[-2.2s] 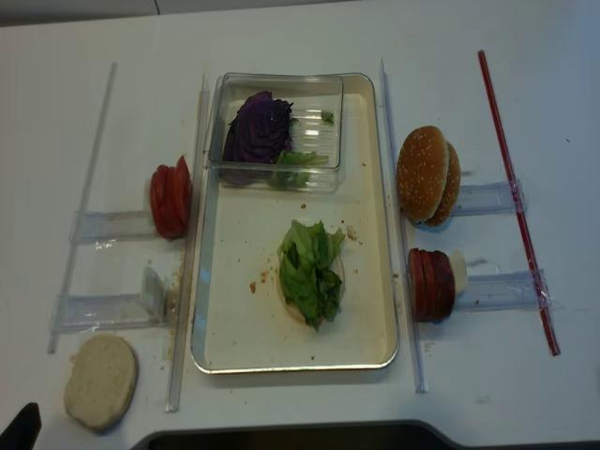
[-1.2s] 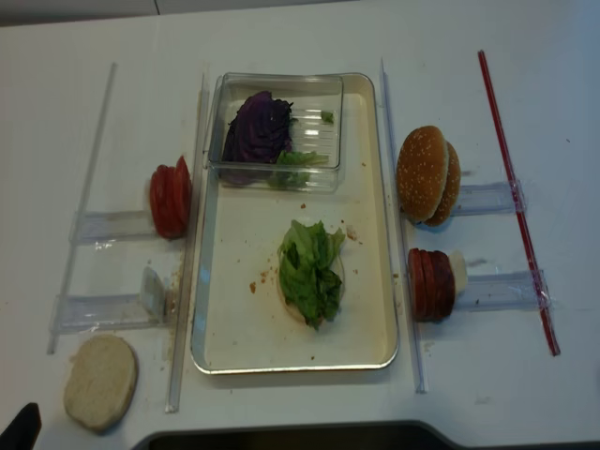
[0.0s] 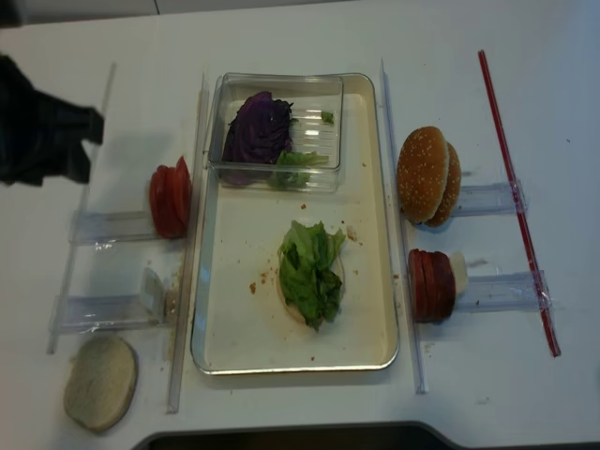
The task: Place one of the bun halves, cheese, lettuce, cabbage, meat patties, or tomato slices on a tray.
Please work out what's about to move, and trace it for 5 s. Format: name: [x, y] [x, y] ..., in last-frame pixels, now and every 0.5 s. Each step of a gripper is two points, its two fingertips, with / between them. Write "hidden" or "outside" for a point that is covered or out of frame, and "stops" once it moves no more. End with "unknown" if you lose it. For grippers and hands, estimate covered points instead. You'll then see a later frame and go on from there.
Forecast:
red tomato slice: [182, 191] [182, 191] [182, 191] [182, 191] [182, 193] [186, 174] [230, 160] [274, 225] [306, 263] [311, 268] [312, 268]
black robot gripper: [86, 182]/[39, 185] [127, 176]/[84, 176] [180, 170]/[141, 168] [199, 178]/[169, 173] [190, 180]/[178, 178] [188, 161]/[181, 160] [227, 146]/[219, 145] [272, 210]/[265, 208] [303, 245]/[296, 243] [307, 252]/[299, 250] [306, 256]/[299, 255]

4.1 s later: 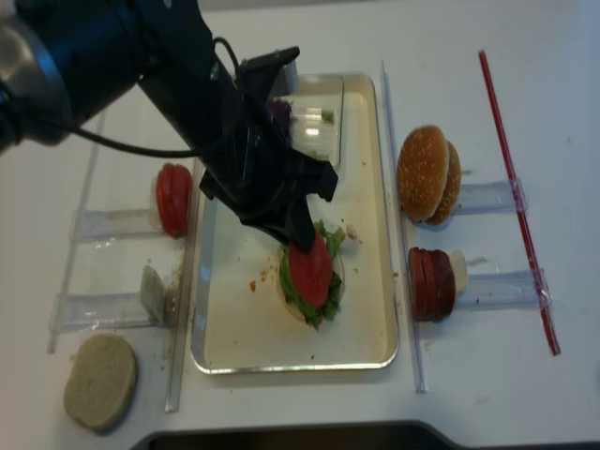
black robot gripper: [307, 249]/[300, 247] [307, 253]/[299, 251] [306, 257]/[299, 255] [306, 260]/[298, 260] [303, 268]/[275, 267] [275, 210]/[240, 206] [231, 169]/[195, 167] [173, 142]/[136, 143] [111, 156]/[71, 158] [77, 249]/[34, 250] [63, 312]/[22, 311]

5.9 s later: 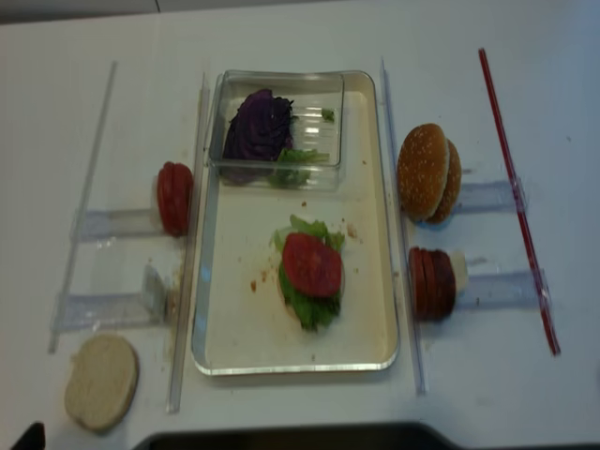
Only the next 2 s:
black robot gripper: [39, 424]/[0, 417] [43, 417]/[1, 406] [46, 412]/[1, 398] stops

